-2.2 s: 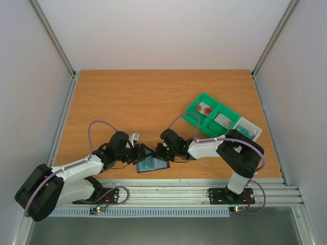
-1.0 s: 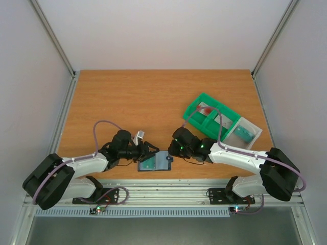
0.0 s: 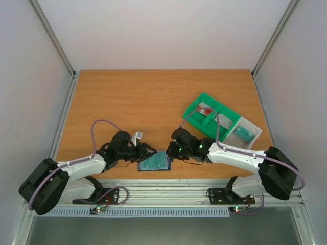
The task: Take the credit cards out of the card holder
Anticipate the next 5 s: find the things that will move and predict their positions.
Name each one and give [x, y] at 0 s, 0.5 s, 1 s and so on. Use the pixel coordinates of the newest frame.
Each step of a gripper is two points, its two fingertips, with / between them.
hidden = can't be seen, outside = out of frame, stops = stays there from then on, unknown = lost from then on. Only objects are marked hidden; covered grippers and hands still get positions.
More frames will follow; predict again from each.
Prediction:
robot's left gripper: [153, 154]/[157, 152] [150, 156]/[155, 154] [150, 158]/[154, 156] [151, 158]/[155, 156] [155, 157]/[155, 157] [155, 157]/[155, 157] [156, 157]/[156, 157] [156, 155]/[156, 155] [152, 159]/[156, 157] stops
robot's right gripper: [165, 152]/[168, 151] [160, 156]/[162, 155] [165, 158]/[167, 158] stops

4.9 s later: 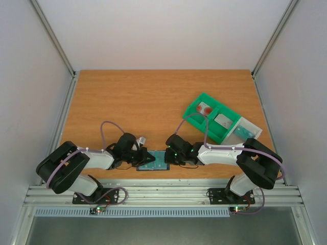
teal credit card: [160, 160] [160, 160] [155, 159] [152, 159] [158, 164] [158, 171] [160, 170] [174, 158] [188, 145] [204, 134] [228, 132]
robot's left gripper: [155, 159]/[155, 159] [157, 159]/[157, 159] [153, 157]/[153, 157] [150, 153]/[150, 153] [156, 163]/[156, 163] [155, 169]/[155, 169] [154, 167]/[154, 168] [145, 153]/[153, 161] [140, 144]/[153, 152] stops
robot's right gripper: [165, 158]/[165, 158] [164, 158]/[164, 158] [164, 158]/[165, 158] [164, 154]/[166, 153] [161, 157]/[164, 152] [160, 163]/[162, 159] [160, 163]/[160, 163] [171, 150]/[171, 150] [191, 134]/[191, 134] [207, 129]/[207, 129] [231, 122]/[231, 122]

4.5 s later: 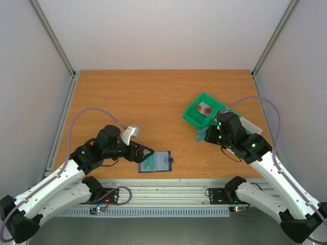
teal credit card: [204, 134] [228, 132] [244, 132] [247, 132] [245, 132] [244, 133] stops
robot's right gripper: [206, 129]/[206, 129] [231, 122]/[231, 122] [247, 119]/[247, 119] [250, 121]/[250, 121] [247, 119]/[247, 119] [246, 120]/[246, 120] [246, 122]/[247, 123] [248, 124]/[251, 125] [252, 123]/[255, 125] [250, 121]/[250, 121] [244, 128]/[244, 128]

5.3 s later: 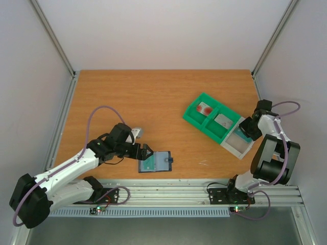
teal credit card: [149, 162] [149, 162] [150, 162] [154, 161] stops
robot's left gripper: [140, 150]/[153, 153] [140, 154]/[150, 154] [140, 158]/[145, 158] [148, 157]/[150, 157] [147, 156]/[150, 156] [150, 159]/[151, 159] stops
robot's right gripper: [245, 130]/[245, 130] [245, 126]/[245, 126] [228, 123]/[231, 124] [203, 129]/[206, 130] [170, 141]/[173, 140] [160, 148]/[162, 147] [158, 151]/[160, 151] [159, 153]/[161, 153] [158, 154]/[159, 153] [159, 153]/[159, 153] [161, 152]/[161, 152]

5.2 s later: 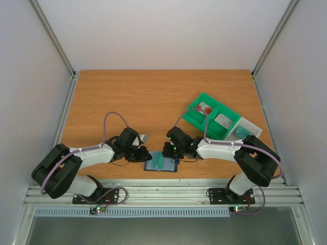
teal credit card: [158, 161] [159, 161] [159, 160] [160, 153] [162, 147] [163, 144] [163, 149] [161, 155] stops
robot's left gripper: [150, 158]/[152, 158] [151, 158]/[152, 158] [151, 158]/[152, 158] [150, 158]/[153, 158] [157, 147]/[161, 146] [161, 144]/[162, 143] [162, 150]/[162, 150] [160, 155]/[160, 155] stops
robot's right gripper: [162, 152]/[162, 152] [161, 154]/[163, 154] [162, 152]/[162, 152] [168, 148]/[168, 148] [167, 141]/[167, 141] [168, 136]/[168, 136] [171, 132]/[175, 129] [168, 149]/[172, 143] [163, 151]/[166, 146] stops

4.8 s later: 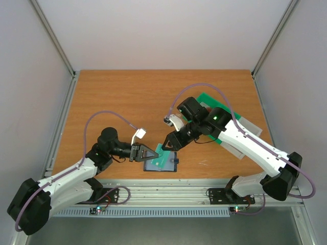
teal credit card: [161, 156] [161, 157] [161, 157] [163, 153] [180, 133] [210, 126] [237, 129] [241, 132] stops
robot's left gripper: [159, 156]/[159, 156] [158, 156]/[158, 156] [158, 157]/[158, 157] [157, 150]/[158, 155] [152, 142]/[160, 148] stops
robot's right gripper: [163, 149]/[166, 143] [164, 149]/[165, 147] [164, 150]/[164, 150] [168, 145]/[168, 145] [183, 128]/[183, 128] [215, 116]/[215, 116] [243, 120]/[243, 120] [249, 125]/[249, 125] [244, 122]/[244, 122] [243, 122]/[243, 122] [244, 124]/[245, 125]

